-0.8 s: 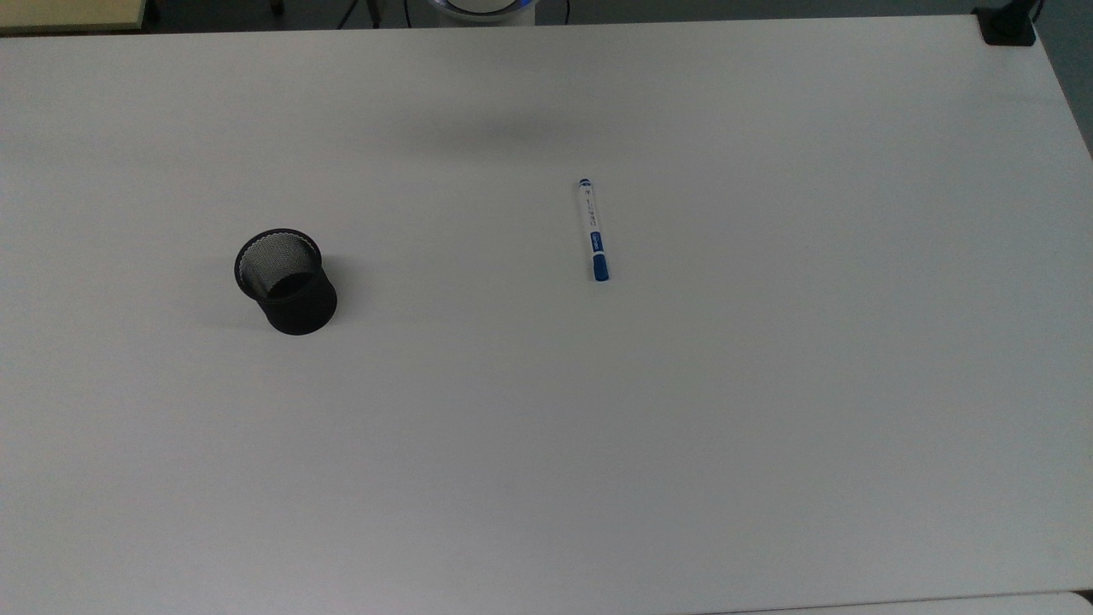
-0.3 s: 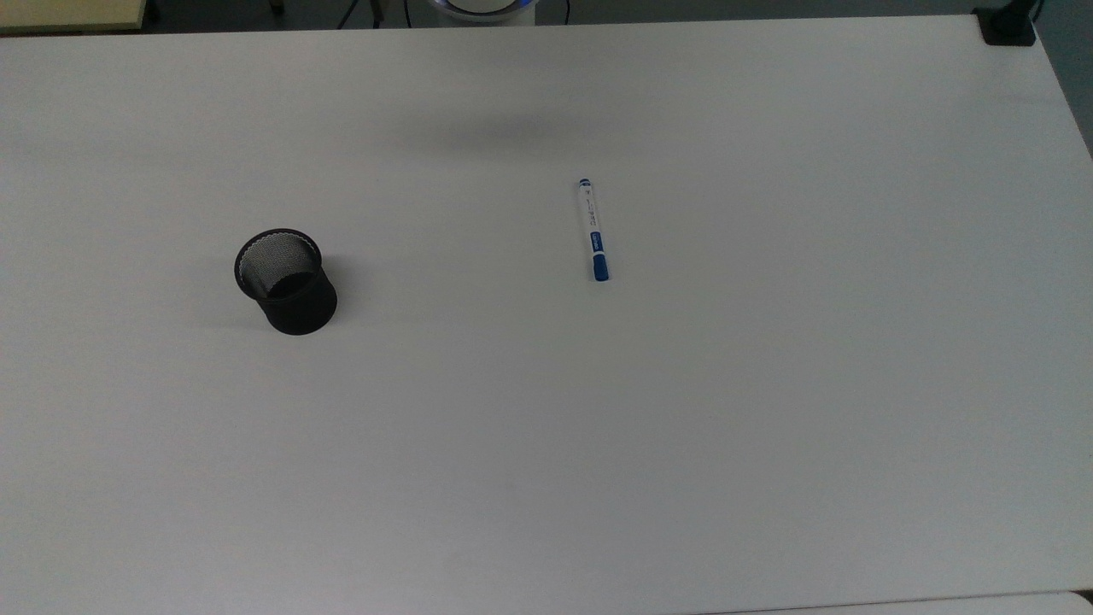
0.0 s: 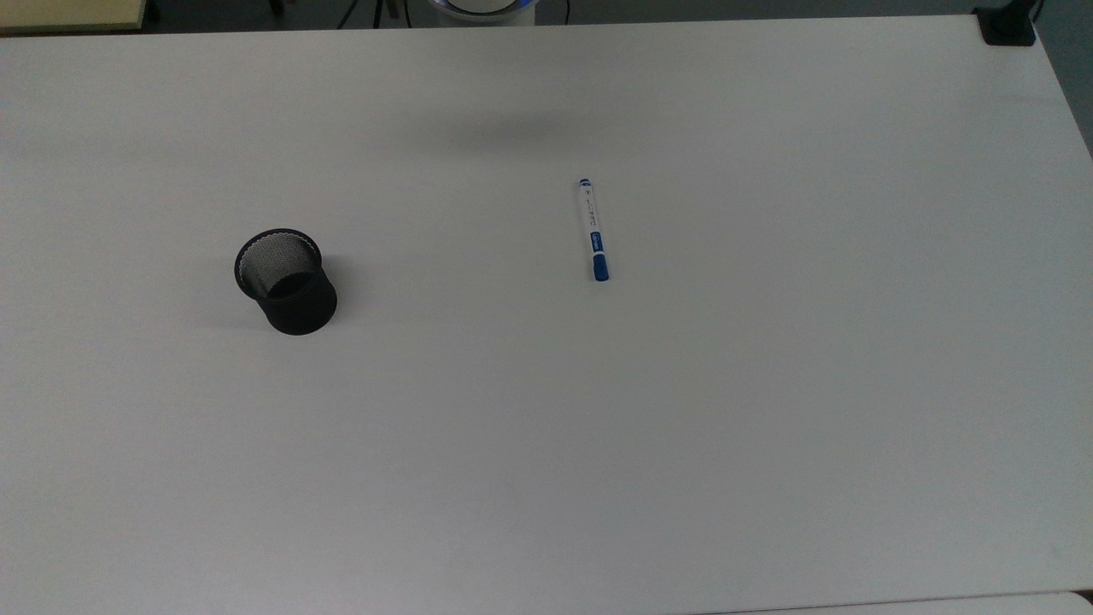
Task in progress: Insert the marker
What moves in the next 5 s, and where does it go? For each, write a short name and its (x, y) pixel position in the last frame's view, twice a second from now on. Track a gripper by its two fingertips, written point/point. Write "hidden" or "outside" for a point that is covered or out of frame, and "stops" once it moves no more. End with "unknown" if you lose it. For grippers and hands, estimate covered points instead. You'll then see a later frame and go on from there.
white marker with blue cap: (593, 229) (593, 229) (593, 229) (593, 229) (593, 229) (593, 229) (594, 229) (601, 229) (602, 229) (558, 232) (376, 257)
black two-finger gripper: outside outside (458, 25)/(562, 9) (499, 91)/(597, 81) (565, 215)/(646, 207) (576, 240)/(640, 233) (586, 260)/(634, 255) (597, 261)/(627, 258) (598, 261)/(616, 260) (546, 264)/(567, 264) (350, 280)/(373, 285)

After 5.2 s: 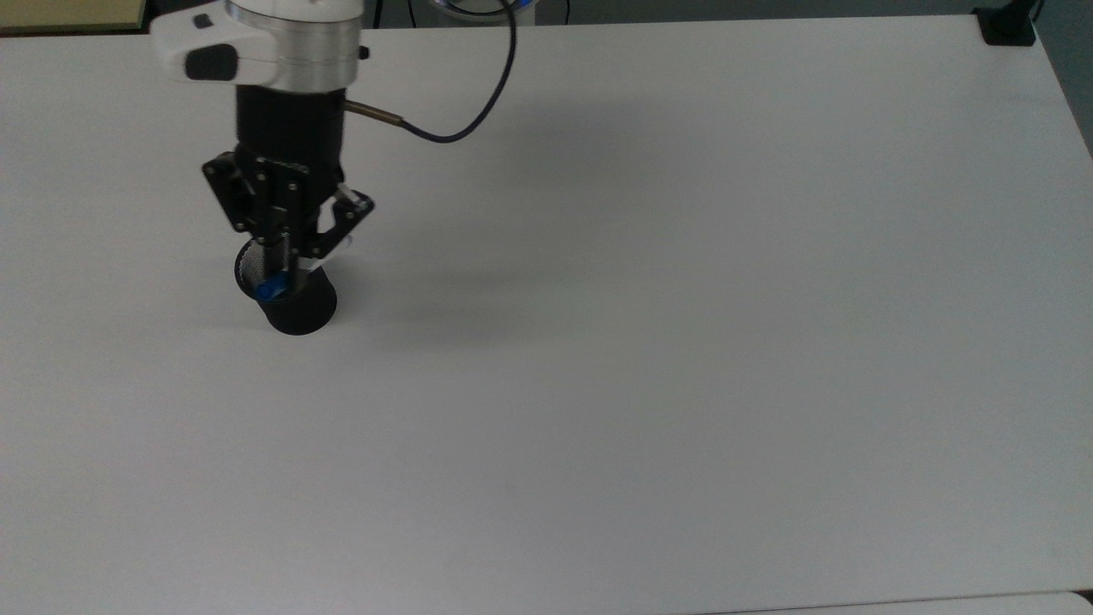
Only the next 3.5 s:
white marker with blue cap: (306, 266) (240, 288) (265, 293) (283, 283) stops
black two-finger gripper: (273, 287)/(297, 292) (196, 308)/(218, 317) (222, 313)/(250, 323) (228, 280)/(303, 304) (322, 161)/(412, 187) (376, 88)/(474, 110) (358, 72)/(459, 89) (338, 65)/(441, 84)

